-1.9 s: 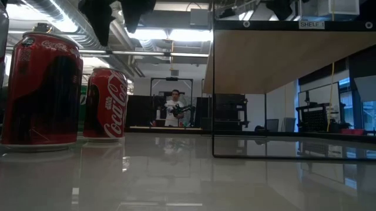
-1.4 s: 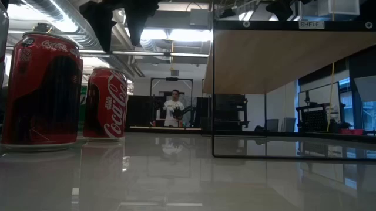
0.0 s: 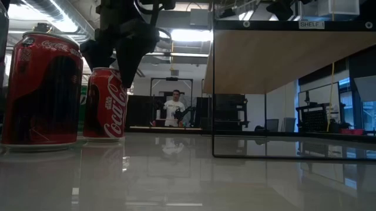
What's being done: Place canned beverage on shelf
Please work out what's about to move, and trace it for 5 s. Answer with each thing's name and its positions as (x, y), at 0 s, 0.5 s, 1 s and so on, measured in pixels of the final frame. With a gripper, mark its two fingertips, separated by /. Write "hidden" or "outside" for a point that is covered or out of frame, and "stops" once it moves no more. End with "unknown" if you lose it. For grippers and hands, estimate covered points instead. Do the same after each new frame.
red Coca-Cola Star Wars can: (106, 105) (104, 104) (109, 103) (137, 68) (169, 30) (193, 16) (210, 14) (214, 18) (217, 17) (228, 9) (238, 2)
robot's left gripper: (103, 90)/(126, 88) (96, 93)/(115, 93) (98, 94)/(112, 93) (131, 64)/(141, 52) (159, 27)/(170, 10) (182, 16)/outside (202, 24)/(211, 8) (206, 28)/(215, 10) (207, 26)/(216, 9) (215, 17)/outside (223, 6)/outside
robot's right gripper: outside/(270, 10) outside/(271, 10) outside/(271, 10) outside/(271, 10) outside/(271, 10) outside/(270, 11) outside/(270, 11) outside/(270, 10) outside outside/(241, 9) (238, 4)/(229, 24)

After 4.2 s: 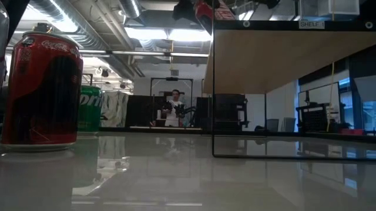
red Coca-Cola Star Wars can: (218, 16) (234, 4) (241, 1) (241, 0) (242, 0) (241, 0) hidden (263, 0) (248, 2) (241, 6) (237, 9)
robot's left gripper: (208, 24)/(216, 7) (219, 11)/outside (224, 5)/outside (224, 6)/outside outside outside (188, 10)/outside (198, 15)/outside (218, 22)/(227, 2) (221, 22)/(230, 1) (223, 20)/outside
robot's right gripper: outside outside/(235, 13) (239, 3)/(228, 24) (239, 2)/(230, 20) (240, 2)/(230, 20) outside/(224, 13) outside outside/(244, 3) (239, 13)/(237, 28) (230, 24)/(230, 37) (225, 37)/(225, 48)

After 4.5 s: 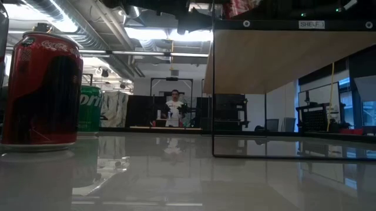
red Coca-Cola Star Wars can: (241, 6) (237, 9) (233, 12) (230, 13) (230, 13) (231, 13) (232, 11) (223, 10) hidden hidden hidden
robot's left gripper: (221, 22)/(230, 1) (223, 20)/outside (228, 28)/(237, 8) (229, 24)/(236, 8) (229, 24)/(236, 8) (229, 24)/(236, 8) (229, 21)/(237, 5) (219, 19)/(226, 8) (221, 36)/(228, 27) (223, 47)/(230, 39) (223, 55)/(231, 49)
robot's right gripper: (230, 24)/(230, 37) (225, 37)/(225, 48) (225, 35)/(225, 46) (225, 35)/(225, 46) (226, 34)/(225, 46) (230, 26)/(226, 42) outside/(252, 19) outside/(265, 9) outside/(264, 9) stops

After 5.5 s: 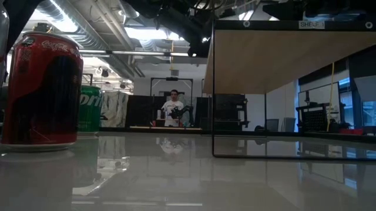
robot's left gripper: (221, 58)/(229, 51) (221, 58)/(230, 50) (222, 58)/(231, 50) (221, 58)/(232, 49) (218, 48)/(229, 37) (194, 32)/(203, 17) (144, 33)/(154, 11) (133, 22)/outside (106, 22)/outside (62, 27)/(96, 6) (44, 38)/(80, 20)
robot's right gripper: outside/(264, 10) outside/(264, 10) outside/(264, 10) outside/(264, 10) outside/(264, 10) outside/(264, 10) outside/(264, 10) outside/(265, 9) outside/(265, 8) outside/(266, 6) outside

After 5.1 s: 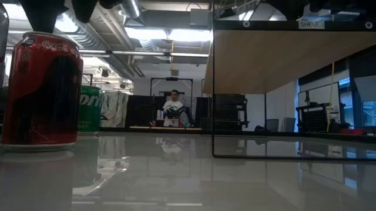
red and black Coca-Cola can: (43, 91) (43, 91) (44, 91) (52, 91) (88, 90) (126, 89) (123, 97) (118, 102) (113, 107) (117, 107) (123, 107)
robot's left gripper: (44, 43)/(81, 24) (31, 68)/(68, 54) (39, 73)/(74, 63) (49, 72)/(76, 63) (89, 73)/(109, 62) (129, 79)/(131, 67) (132, 84)/(119, 75) (129, 89)/(109, 81) (125, 94)/(104, 86) (128, 94)/(109, 88) (138, 94)/(117, 88)
robot's right gripper: outside outside outside outside outside outside/(268, 4) outside/(267, 10) stops

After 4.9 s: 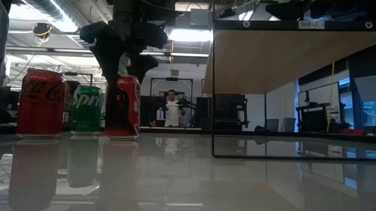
robot's left gripper: (135, 94)/(115, 88) (137, 94)/(118, 87) (147, 75)/(144, 62) (143, 58)/(161, 38) (115, 51)/(140, 33) (110, 58)/(142, 54) (118, 59)/(153, 57) (112, 74)/(150, 73) (111, 92)/(148, 90) (109, 97)/(147, 95) (113, 97)/(144, 95)

